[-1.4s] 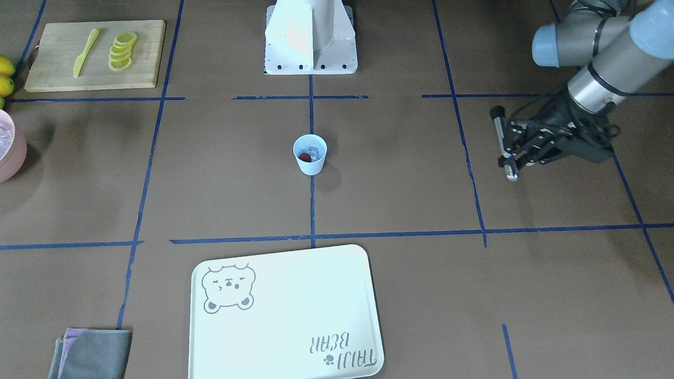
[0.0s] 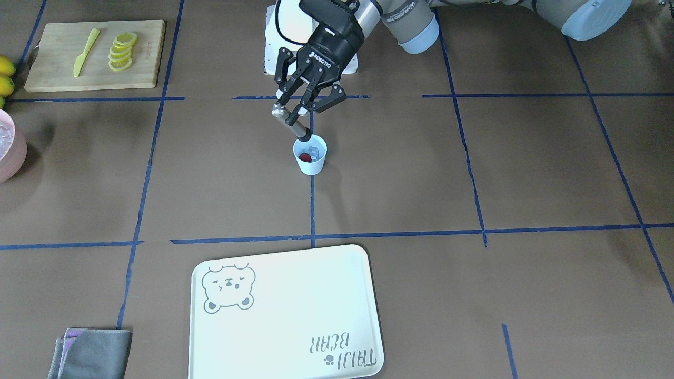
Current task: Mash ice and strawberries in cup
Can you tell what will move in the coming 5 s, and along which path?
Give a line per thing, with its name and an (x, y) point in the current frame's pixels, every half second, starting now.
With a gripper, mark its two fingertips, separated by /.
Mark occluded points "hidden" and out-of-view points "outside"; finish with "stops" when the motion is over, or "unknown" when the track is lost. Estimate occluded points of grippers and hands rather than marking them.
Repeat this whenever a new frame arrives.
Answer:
metal muddler with black tip: (292, 124) (295, 131) (299, 138) (298, 139) (294, 137) (289, 133) (311, 142) (351, 150) (436, 151) (521, 152) (576, 153)
robot's left gripper: (286, 127)/(274, 119) (286, 141)/(275, 132) (294, 144)/(283, 136) (289, 140)/(279, 132) (287, 145)/(277, 137) (282, 138)/(272, 130) (284, 131)/(273, 122) (339, 166)/(326, 160) (443, 194)/(429, 190) (551, 179)/(540, 179) (601, 178)/(589, 180)

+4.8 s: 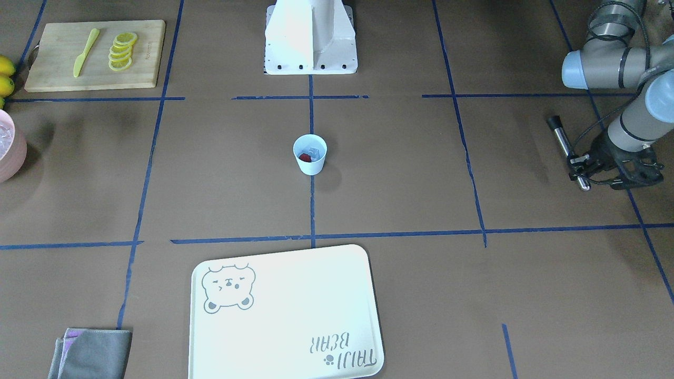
metal muddler with black tip: (570, 153) (584, 154) (598, 155) stops
robot's left gripper: (582, 177)/(571, 178) (612, 180)/(600, 181) (617, 179)/(606, 181) (618, 180)/(607, 181) (629, 178)/(600, 182) (648, 177)/(610, 179) outside outside outside outside outside

